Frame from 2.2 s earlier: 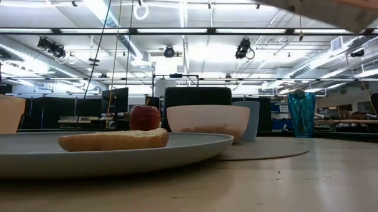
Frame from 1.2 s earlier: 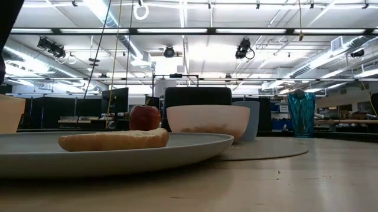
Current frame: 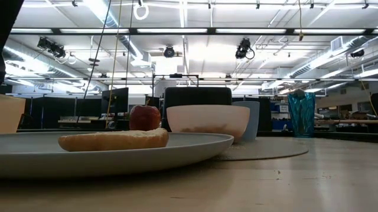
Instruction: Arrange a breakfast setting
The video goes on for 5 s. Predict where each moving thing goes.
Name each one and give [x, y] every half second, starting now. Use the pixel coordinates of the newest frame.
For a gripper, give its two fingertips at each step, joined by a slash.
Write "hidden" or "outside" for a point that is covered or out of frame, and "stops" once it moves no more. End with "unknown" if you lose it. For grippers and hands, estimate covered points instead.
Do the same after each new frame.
orange cereal box: hidden hidden hidden hidden [138, 10] [127, 38] [114, 60] [99, 76] [86, 87] [81, 84] [83, 83]
robot's left gripper: outside outside outside outside outside [139, 14]/[139, 14] [104, 53]/[105, 53] [86, 75]/[87, 76] [81, 81]/[91, 80] [73, 61]/[90, 58] [77, 34]/[92, 30]

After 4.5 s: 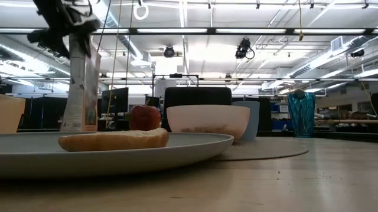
robot's left gripper: [73, 61]/[90, 58] [77, 34]/[92, 30] [84, 13]/[98, 6] outside outside outside outside outside outside outside outside
robot's right gripper: outside outside outside outside/[245, 1] [251, 48]/[273, 49] [261, 81]/[281, 77] [268, 81]/[286, 78] [283, 86]/[302, 82] [286, 92]/[305, 89] [282, 94]/[301, 92] [284, 93]/[302, 90]

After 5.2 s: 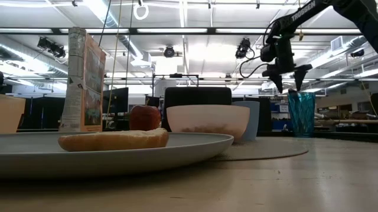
metal spoon: [297, 112] [297, 112] [297, 112] [297, 112] [293, 99] [289, 86] [284, 72] [283, 65] hidden hidden hidden
robot's right gripper: [282, 93]/[298, 91] [282, 96]/[299, 95] [284, 96]/[295, 95] [285, 96]/[295, 95] [286, 88]/[295, 87] [280, 65]/[289, 64] [276, 53]/[285, 53] [274, 42]/[283, 42] outside/[274, 6] outside outside

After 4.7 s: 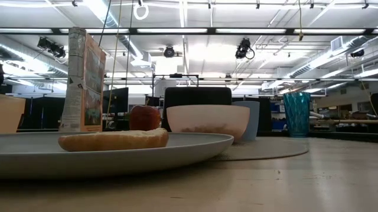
metal spoon: hidden hidden hidden hidden hidden hidden hidden hidden hidden [305, 110] [288, 127]
robot's right gripper: outside outside outside outside outside outside outside outside [267, 47]/[268, 47] [274, 121]/[275, 121] [260, 128]/[261, 129]

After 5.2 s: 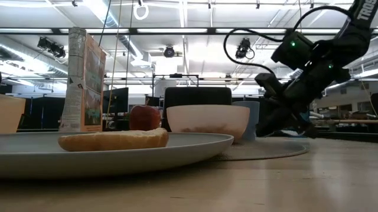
metal spoon: [284, 132] [282, 138] [280, 141] stops
robot's right gripper: [257, 133]/[258, 134] [255, 136]/[257, 138] [252, 129]/[256, 134] [262, 108]/[266, 111] [267, 133]/[273, 134] [266, 143]/[273, 143] [272, 147]/[274, 147] [273, 147]/[276, 147] [271, 146]/[275, 147] [270, 137]/[278, 137] [251, 57]/[255, 61]

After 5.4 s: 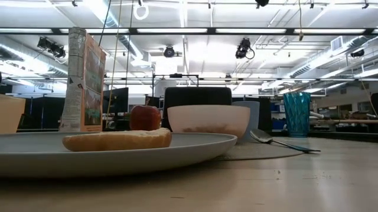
robot's left gripper: outside outside outside [213, 19]/[215, 5] [163, 21]/[164, 8] [123, 36]/[118, 25] [102, 59]/[93, 49] [99, 51]/[88, 42] [99, 47]/[89, 38] stops
robot's right gripper: outside [265, 3]/[264, 7] [272, 56]/[271, 58] [298, 31]/[296, 33] [314, 17]/[311, 20] [317, 13]/[313, 15] [307, 44]/[303, 47] [311, 44]/[307, 47] [306, 48]/[303, 50] stops

